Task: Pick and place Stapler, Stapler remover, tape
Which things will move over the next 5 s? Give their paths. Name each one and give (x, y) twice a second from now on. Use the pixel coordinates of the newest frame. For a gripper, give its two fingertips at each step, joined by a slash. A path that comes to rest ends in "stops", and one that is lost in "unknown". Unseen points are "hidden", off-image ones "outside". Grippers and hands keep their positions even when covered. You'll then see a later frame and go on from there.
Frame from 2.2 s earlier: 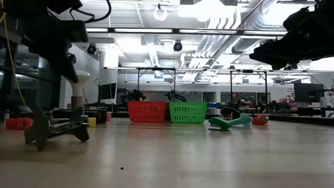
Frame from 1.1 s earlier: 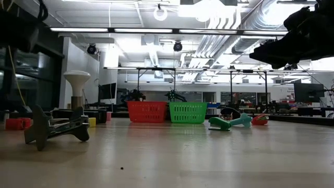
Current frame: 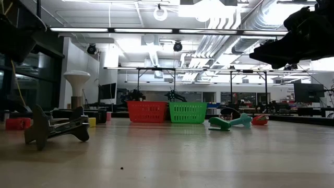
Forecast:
roll of tan masking tape: hidden hidden hidden (24, 84) (76, 84) (129, 84) (161, 86) (164, 91) (164, 91) hidden hidden
robot's left gripper: outside outside outside (43, 82)/(43, 82) (131, 73)/(131, 73) (156, 73)/(157, 73) (159, 87)/(160, 87) (162, 91)/(162, 91) (165, 88)/(165, 89) (167, 87)/(167, 88) (167, 92)/(167, 93)

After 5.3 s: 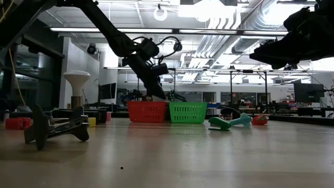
small pink stapler: (105, 116) (105, 116) (105, 116) (105, 116) (105, 116) (105, 116) (105, 116) (110, 112) (141, 92) (167, 84) (176, 91)
robot's left gripper: (165, 95)/(165, 98) (160, 87)/(162, 91) (124, 90)/(126, 92) (105, 103)/(109, 104) (101, 108)/(107, 111) (102, 109)/(109, 111) (100, 117)/(104, 119) (103, 118)/(104, 118) (148, 91)/(149, 91) (179, 79)/(180, 78) (183, 87)/(184, 86)

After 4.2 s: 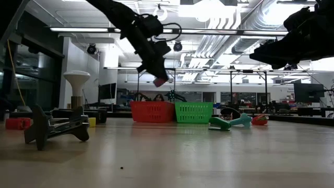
small pink stapler: (160, 81) (172, 87) (174, 94) (171, 98) (169, 100) (169, 99) (169, 99) (169, 99) (168, 101) stops
robot's left gripper: (165, 81)/(166, 80) (182, 87)/(183, 86) (179, 93)/(180, 92) (176, 95)/(177, 94) (172, 98)/(176, 95) (173, 97)/(177, 94) (173, 97)/(177, 94) (172, 97)/(177, 94) (171, 99)/(179, 93) (167, 98)/(176, 93) (166, 93)/(174, 88)

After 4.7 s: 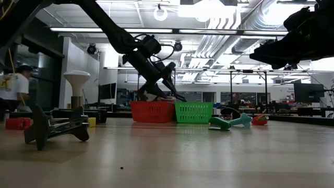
robot's left gripper: (167, 97)/(175, 92) (166, 93)/(175, 88) (163, 94)/(172, 91) (163, 101)/(172, 98) (162, 99)/(172, 95) (149, 91)/(158, 89) (112, 94)/(114, 95) (92, 95)/(89, 97) (73, 89)/(71, 89) (84, 92)/(75, 92) (81, 99)/(70, 100)

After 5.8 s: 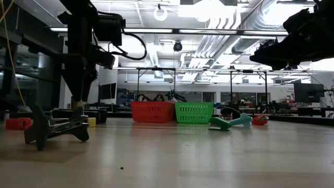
large black stapler: (80, 116) (79, 116) (75, 116) (73, 116) (73, 116) (73, 116) (74, 115) (125, 84) (142, 83) (152, 90) (152, 97)
robot's left gripper: (86, 99)/(79, 100) (84, 110)/(76, 111) (83, 108)/(71, 108) (74, 105)/(58, 102) (80, 113)/(60, 115) (77, 119)/(62, 122) (78, 118)/(69, 121) (129, 86)/(127, 89) (151, 77)/(159, 75) (152, 90)/(161, 86) (149, 96)/(158, 94)

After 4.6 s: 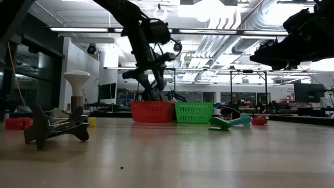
large black stapler: (152, 94) (152, 98) (152, 101) (152, 102) (152, 104) hidden hidden hidden hidden hidden hidden
robot's left gripper: (151, 93)/(160, 90) (149, 96)/(158, 94) (147, 100)/(158, 97) (147, 100)/(157, 97) (148, 99)/(162, 96) (137, 93)/(148, 92) (93, 84)/(101, 92) (66, 96)/(72, 105) (64, 101)/(71, 109) (65, 105)/(71, 112) (59, 105)/(62, 113)

